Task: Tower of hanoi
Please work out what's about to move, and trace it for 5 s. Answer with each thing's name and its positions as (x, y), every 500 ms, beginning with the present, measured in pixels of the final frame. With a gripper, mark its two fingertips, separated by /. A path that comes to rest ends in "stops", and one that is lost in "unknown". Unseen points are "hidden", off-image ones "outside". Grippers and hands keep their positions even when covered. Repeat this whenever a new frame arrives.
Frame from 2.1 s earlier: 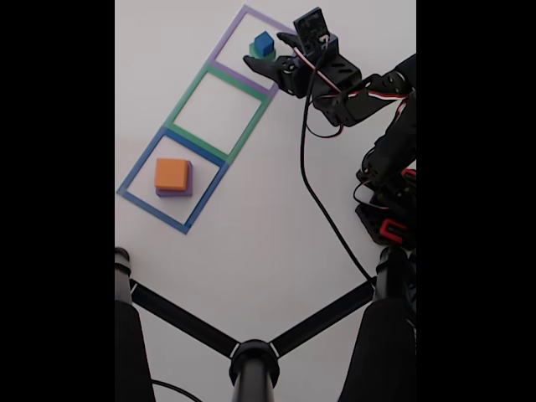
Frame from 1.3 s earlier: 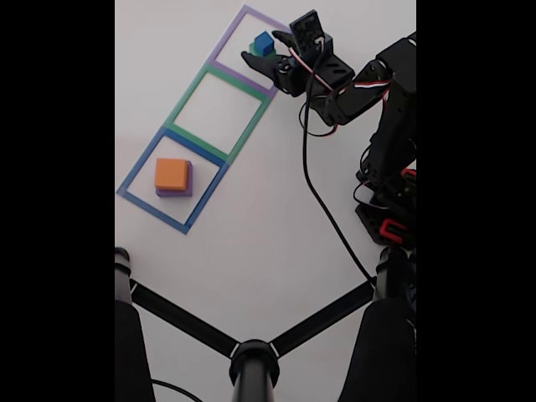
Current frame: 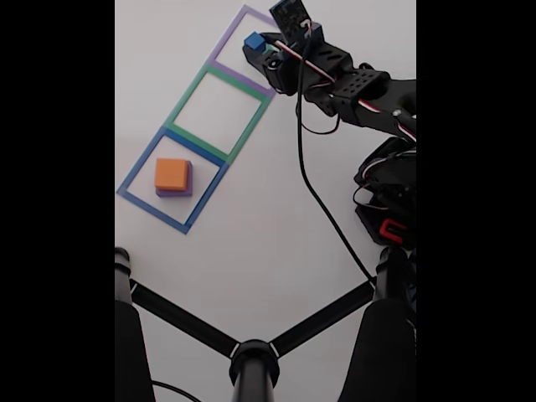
small blue cube: (255, 43) (279, 40) (281, 59) (243, 80) (226, 96) (222, 105) stops
black robot gripper: (245, 48)/(261, 34) (271, 52)/(283, 33) (271, 71)/(288, 45) (234, 89)/(250, 68) (217, 103)/(230, 85) (213, 112)/(225, 95) (212, 112)/(224, 96) (211, 112)/(222, 95) (209, 115)/(224, 93) (209, 101)/(226, 79) (255, 53)/(267, 40)

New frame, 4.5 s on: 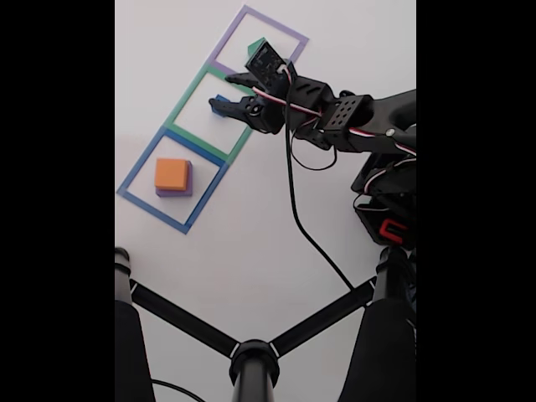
black robot gripper: (209, 101)/(226, 79) (255, 53)/(267, 40) (298, 32)/(312, 19) (276, 49)/(303, 26) (252, 63)/(290, 38) (248, 70)/(283, 45) (244, 71)/(278, 47) (245, 68)/(276, 46) (248, 63)/(275, 45) (251, 58)/(274, 43) (252, 51)/(275, 35)

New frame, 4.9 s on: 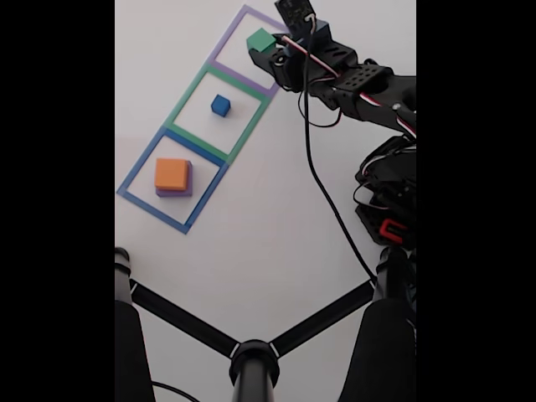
green cube: (261, 44) (273, 39) (276, 74) (231, 106) (196, 136) (181, 154) (174, 160) (169, 166) (170, 171) stops
black robot gripper: (250, 51)/(274, 35) (264, 53)/(281, 33) (266, 92)/(287, 54) (224, 124)/(239, 88) (191, 152)/(201, 119) (175, 168)/(183, 139) (168, 174)/(176, 146) (163, 180)/(170, 152) (164, 186)/(170, 156) (160, 187)/(166, 149) (145, 165)/(154, 122)

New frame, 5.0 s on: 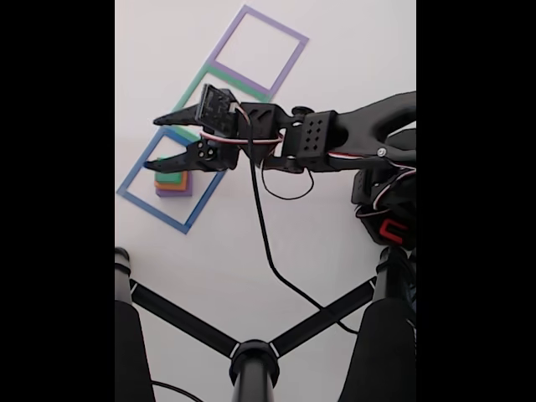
black robot gripper: (145, 165)/(154, 122) (219, 75)/(226, 61) (265, 42)/(274, 28) (261, 68)/(285, 39) (227, 93)/(255, 60) (215, 107)/(240, 74) (209, 114)/(232, 81) (202, 122)/(224, 88) (202, 122)/(220, 92) (206, 115)/(221, 93) (209, 112)/(222, 94)

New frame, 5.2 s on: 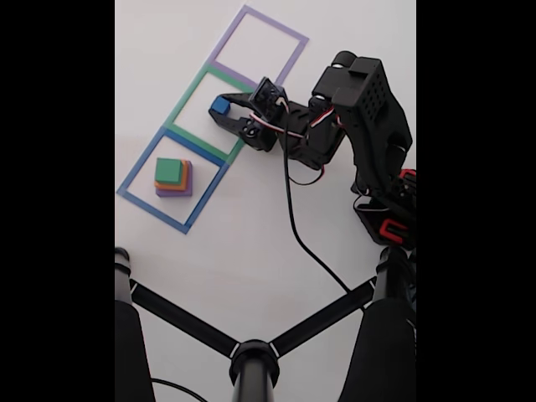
small blue cube: (220, 106) (209, 97) (195, 63) (224, 92) (233, 115) (210, 129) (187, 144) (171, 155) (165, 161) stops
black robot gripper: (209, 111)/(222, 95) (198, 103)/(211, 85) (184, 74)/(197, 51) (210, 109)/(219, 77) (219, 132)/(225, 100) (198, 145)/(205, 115) (178, 157)/(185, 130) (162, 166)/(169, 142) (155, 172)/(160, 149) (153, 175)/(158, 151) (151, 185)/(158, 151)

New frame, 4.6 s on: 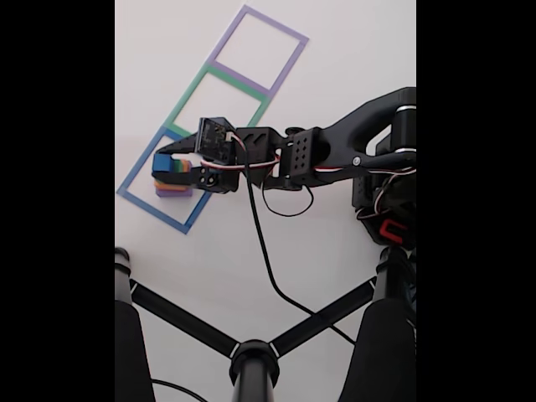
black robot gripper: (153, 175)/(158, 151) (151, 188)/(157, 151) (131, 185)/(137, 142) (132, 128)/(135, 111) (186, 105)/(190, 90) (233, 90)/(238, 77) (252, 103)/(256, 93) (270, 115)/(273, 109) (284, 127)/(287, 122) stops

